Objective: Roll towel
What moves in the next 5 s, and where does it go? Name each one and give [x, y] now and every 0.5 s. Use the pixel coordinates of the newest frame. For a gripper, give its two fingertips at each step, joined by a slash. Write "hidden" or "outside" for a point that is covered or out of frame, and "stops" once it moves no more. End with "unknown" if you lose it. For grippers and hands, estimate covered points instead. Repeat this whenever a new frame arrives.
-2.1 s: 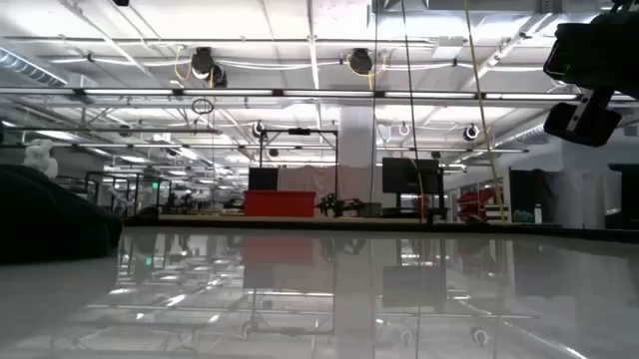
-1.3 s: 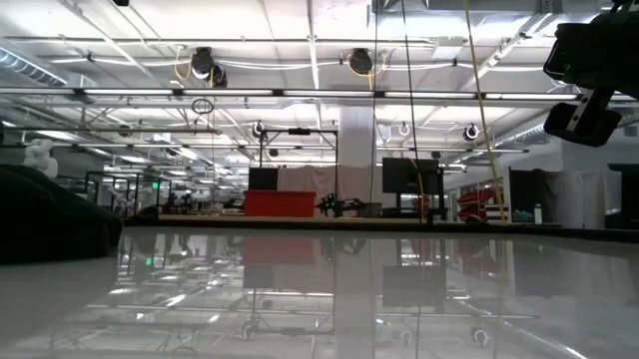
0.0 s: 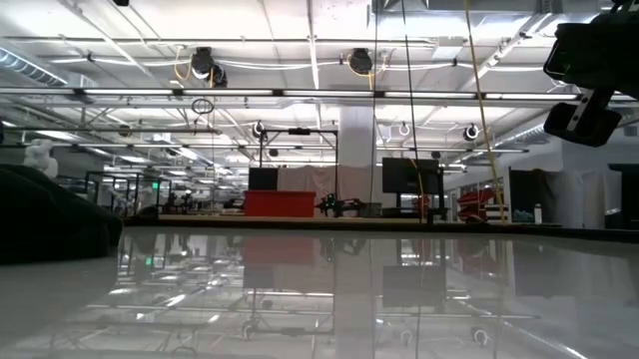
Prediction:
robot's right gripper: [560, 27]/[560, 27] [560, 27]/[560, 27] [560, 27]/[560, 27] [560, 27]/[560, 27] [559, 27]/[559, 27] [499, 71]/[499, 71] [483, 131]/[483, 131] [462, 39]/[462, 39] [348, 9]/[348, 9] [226, 80]/[226, 89] [100, 146]/[105, 155]

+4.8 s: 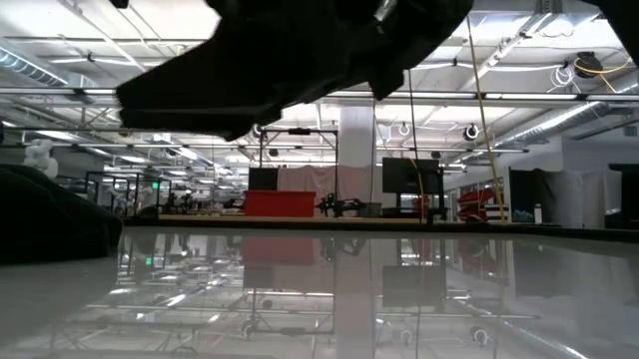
black towel: [35, 216] [37, 216] [69, 213] [189, 214] [265, 214] [274, 204] [284, 194] [298, 141] [286, 79] [295, 62] [299, 66]
robot's left gripper: outside outside outside [198, 27]/[197, 24] [249, 134]/[246, 136] [287, 171]/[282, 171] [287, 186]/[286, 186] [290, 59]/[290, 59] outside outside outside
robot's right gripper: [131, 85]/[129, 105] [72, 220]/[83, 214] [151, 239]/[151, 238] [303, 213]/[303, 213] [370, 224]/[370, 224] [372, 224]/[372, 224] [374, 205]/[373, 205] [371, 86]/[371, 86] [420, 6]/[416, 13] [401, 37]/[387, 43] [352, 62]/[344, 40]

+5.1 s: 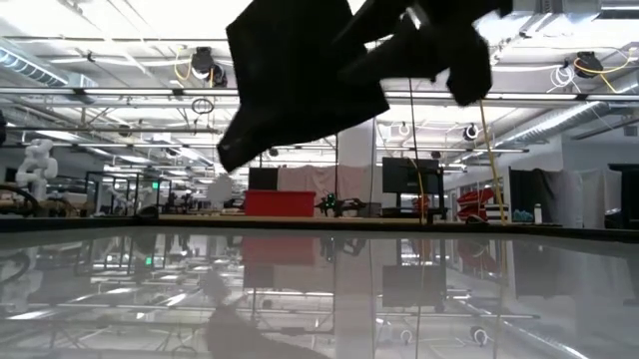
black towel: [300, 68] [367, 45] [350, 75] [370, 127] [463, 164] [501, 170] [505, 170] [486, 163] [380, 131] [333, 113] [341, 83]
robot's left gripper: outside outside outside [289, 18]/[290, 16] [304, 50]/[301, 39] [408, 128]/[417, 120] [463, 186]/[484, 183] [433, 189]/[433, 189] [284, 26]/[285, 26] outside outside
robot's right gripper: [345, 73]/[336, 45] [325, 75]/[328, 43] outside outside outside outside outside outside outside outside outside

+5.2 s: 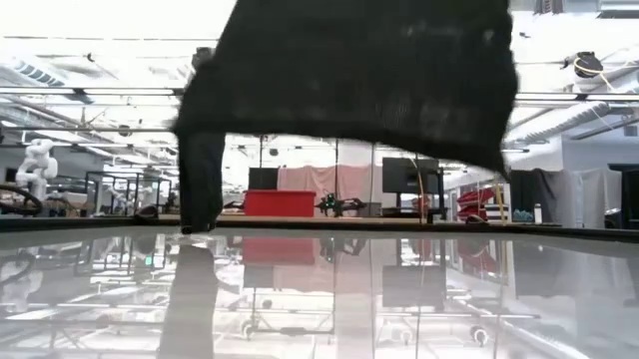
black towel: [349, 65] [362, 93] [401, 151] [458, 229] [469, 244] [459, 247] [434, 244] stops
robot's left gripper: outside outside [238, 90]/[236, 91] [205, 185]/[186, 197] [323, 174]/[314, 186] [295, 223]/[281, 237] [304, 189]/[294, 200] [295, 216]/[271, 223] [285, 226]/[278, 227] [302, 216]/[288, 220] [284, 247]/[269, 249]
robot's right gripper: outside outside outside outside outside/[594, 137] [534, 170]/[507, 174] [476, 226]/[464, 223] [462, 223]/[451, 220] [454, 223]/[445, 220] [448, 223]/[440, 220] [440, 222]/[434, 219]

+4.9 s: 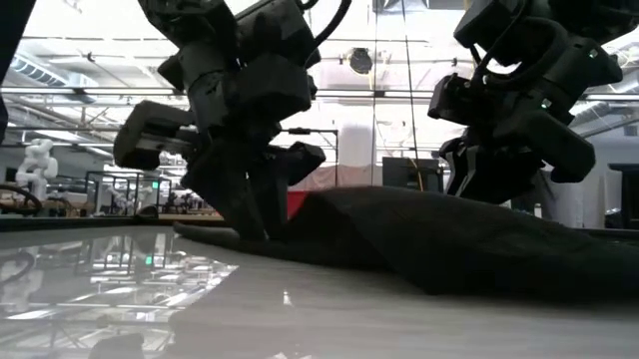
black towel: [434, 244] [425, 249] [409, 252] [415, 261] [419, 261] [419, 261] [419, 261] [419, 261] [419, 264] [399, 231] [354, 166]
robot's left gripper: [283, 243]/[263, 245] [282, 215]/[282, 215] [225, 209]/[224, 210] [182, 205]/[165, 209] [233, 155]/[212, 162] [389, 21]/outside [475, 96]/[425, 43] [558, 161]/[509, 110] [494, 332]/[477, 344] [448, 277]/[446, 278] [294, 24]/[294, 24]
robot's right gripper: [442, 222]/[435, 219] [444, 226]/[437, 223] [452, 248]/[449, 245] [453, 249]/[451, 247] [438, 202]/[432, 201] [539, 192]/[525, 197] [636, 199]/[618, 204] outside outside outside [501, 69]/[501, 69]

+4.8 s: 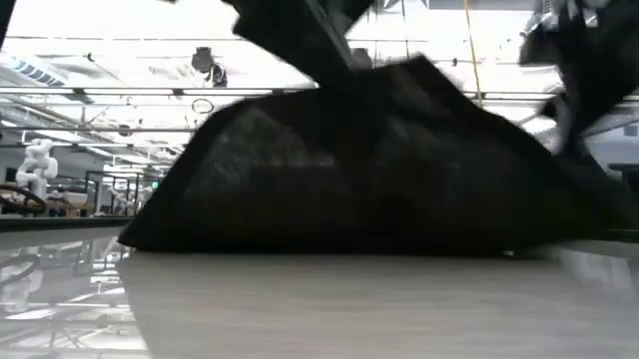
black towel: [369, 177] [331, 150] [311, 113] [337, 85] [333, 107] [356, 137] [379, 160] [379, 165] [376, 189] [377, 206] [379, 212]
robot's left gripper: [354, 85]/[354, 85] [233, 52]/[233, 52] [238, 5]/[238, 5] outside outside [226, 51]/[226, 51] [178, 102]/[178, 102] [137, 126]/[137, 126] [248, 119]/[248, 119] [257, 156]/[257, 156] [256, 176]/[257, 179]
robot's right gripper: [558, 150]/[558, 150] [471, 44]/[471, 44] outside outside outside [525, 37]/[525, 37] outside outside [536, 107]/[536, 107] [472, 140]/[472, 140] [459, 165]/[460, 166]

